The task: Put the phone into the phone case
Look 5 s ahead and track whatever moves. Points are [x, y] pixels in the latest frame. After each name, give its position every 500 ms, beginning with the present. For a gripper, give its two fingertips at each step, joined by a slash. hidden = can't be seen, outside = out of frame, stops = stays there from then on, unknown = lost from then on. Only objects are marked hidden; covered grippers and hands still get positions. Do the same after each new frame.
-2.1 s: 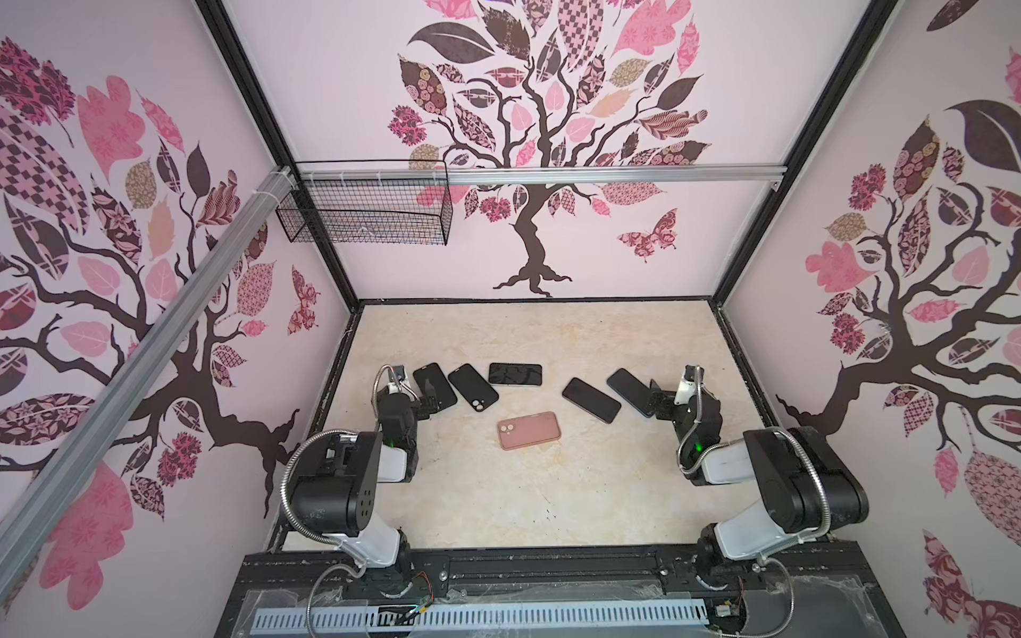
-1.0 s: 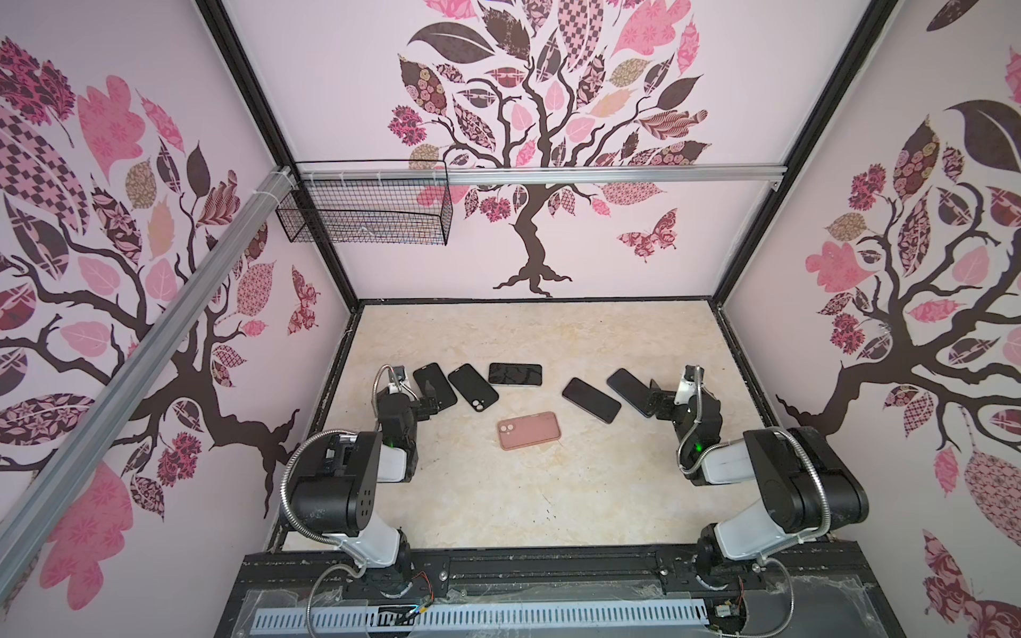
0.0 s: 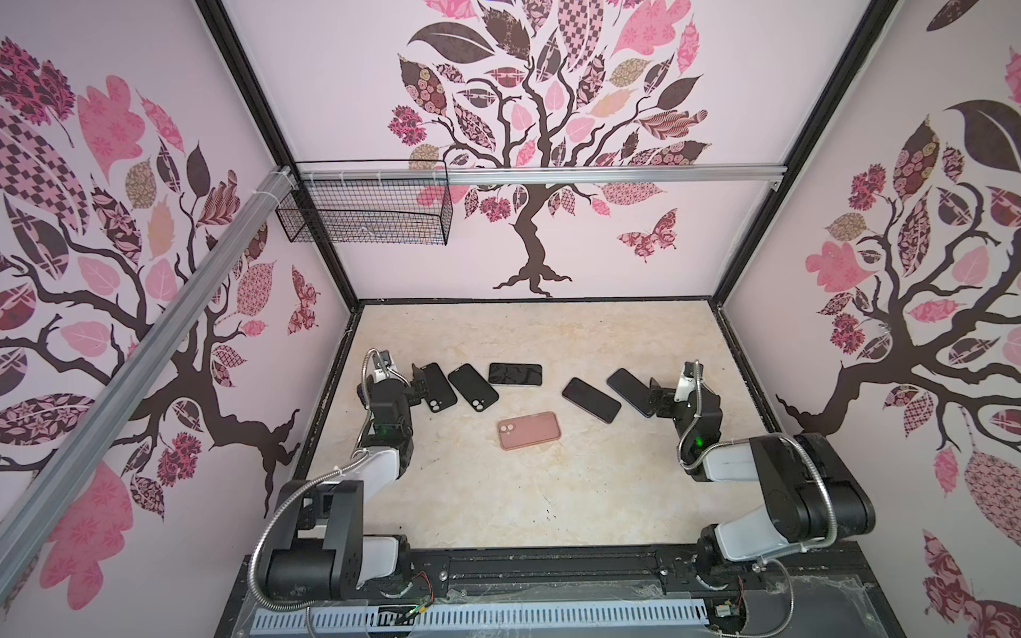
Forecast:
pink phone case: [528, 429] [528, 429] [528, 429] [528, 429] [528, 429] [529, 429] [532, 432] [536, 445] [537, 449] stops
left gripper: [418, 368]/[424, 391] [432, 357]/[440, 378] [459, 373]/[466, 396] [487, 400]/[493, 421] [504, 421]/[506, 443] [509, 425]/[510, 448] [516, 427]/[516, 450] [518, 432]/[517, 456] [515, 431]/[514, 455] [512, 429]/[511, 454] [505, 425]/[505, 451]
right gripper: [653, 380]/[649, 399] [657, 356]/[653, 380] [619, 372]/[617, 396] [622, 383]/[621, 407] [622, 383]/[621, 407] [622, 383]/[621, 407] [622, 383]/[621, 407] [622, 383]/[621, 407] [615, 386]/[616, 409] [608, 388]/[611, 411] [600, 390]/[606, 412]

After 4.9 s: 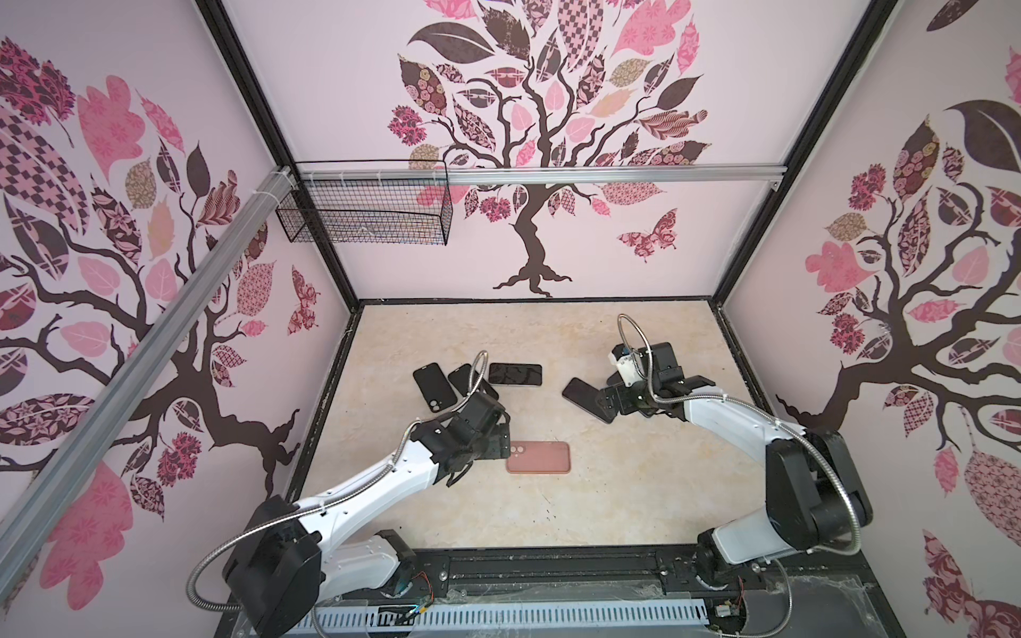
black smartphone: [590, 399] [590, 399] [591, 399] [592, 399] [592, 399] [592, 400] [590, 400] [589, 404] [582, 404] [566, 413] [548, 424]
left gripper: [509, 427]/[509, 453] [491, 416]/[492, 444] [484, 418]/[486, 446] [480, 419]/[481, 448] [479, 419]/[480, 448] [480, 421]/[483, 448] [483, 421]/[486, 450] [491, 421]/[494, 448] [505, 411]/[510, 431] [514, 396]/[519, 410] [522, 399]/[521, 409]
right gripper: [603, 391]/[608, 413] [592, 387]/[599, 407] [592, 390]/[592, 409] [595, 391]/[588, 410] [597, 391]/[587, 410] [597, 392]/[587, 410] [601, 397]/[590, 411] [600, 403]/[589, 416] [593, 406]/[583, 419] [577, 419]/[568, 431] [559, 432]/[553, 443]

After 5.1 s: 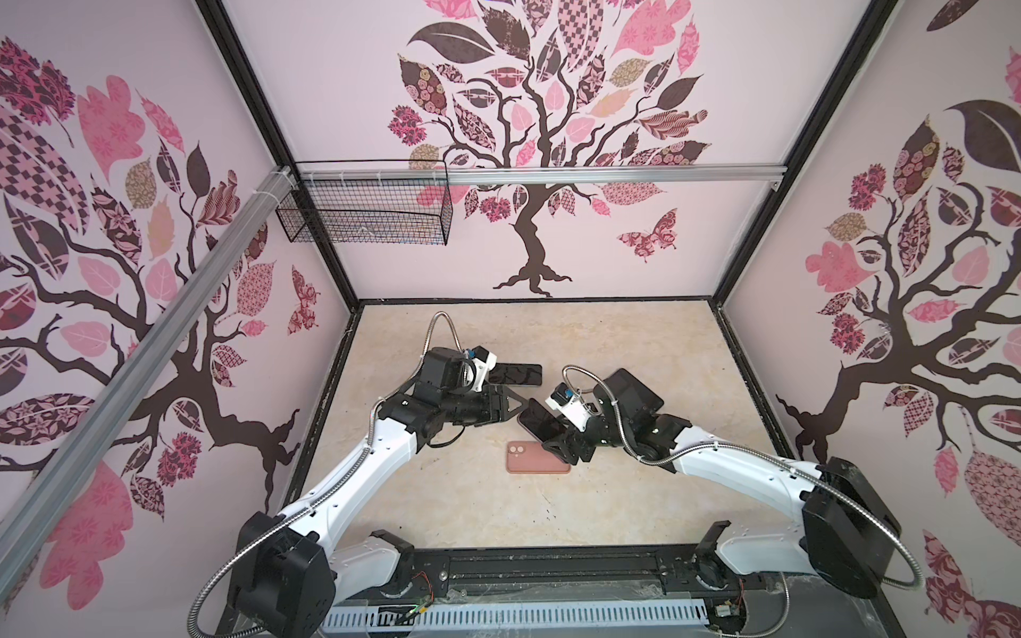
black smartphone: [546, 426] [545, 424] [544, 422] [545, 421] [545, 420] [542, 414] [540, 401] [543, 394] [547, 394] stops
right gripper: [557, 434]/[550, 445] [556, 433]/[550, 445] [555, 433]/[549, 445] [556, 432]/[550, 445] [562, 432]/[564, 450] [568, 427]/[581, 454] [571, 418]/[584, 443] [576, 410]/[585, 427] [574, 404]/[578, 415] stops

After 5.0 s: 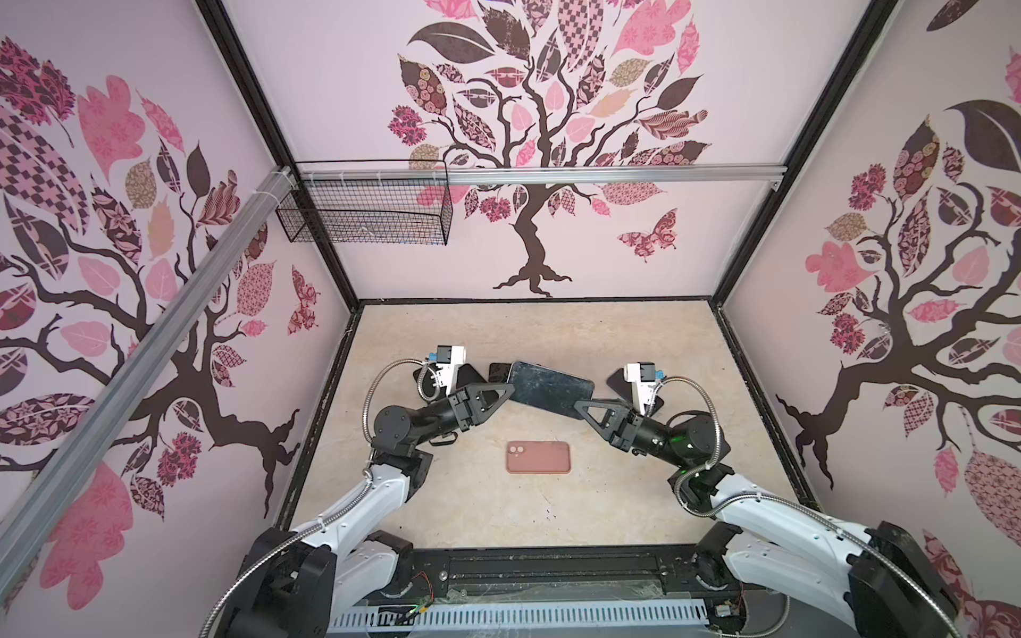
black smartphone: [550, 389] [554, 392] [558, 396] [562, 399] [562, 413] [559, 428] [554, 439] [550, 444] [547, 447] stops
left gripper: [515, 384]/[515, 391] [514, 383]/[514, 392] [509, 392]/[510, 402] [493, 409]/[496, 419] [479, 424]/[484, 435] [480, 434]/[485, 446] [491, 440]/[495, 453] [500, 444]/[503, 456] [507, 447]/[508, 458] stops
right gripper: [577, 400]/[579, 408] [581, 404]/[581, 410] [582, 405]/[582, 412] [588, 406]/[588, 413] [585, 416]/[585, 424] [579, 428]/[579, 435] [576, 436]/[576, 442] [572, 441]/[572, 447] [569, 444]/[569, 451] stops

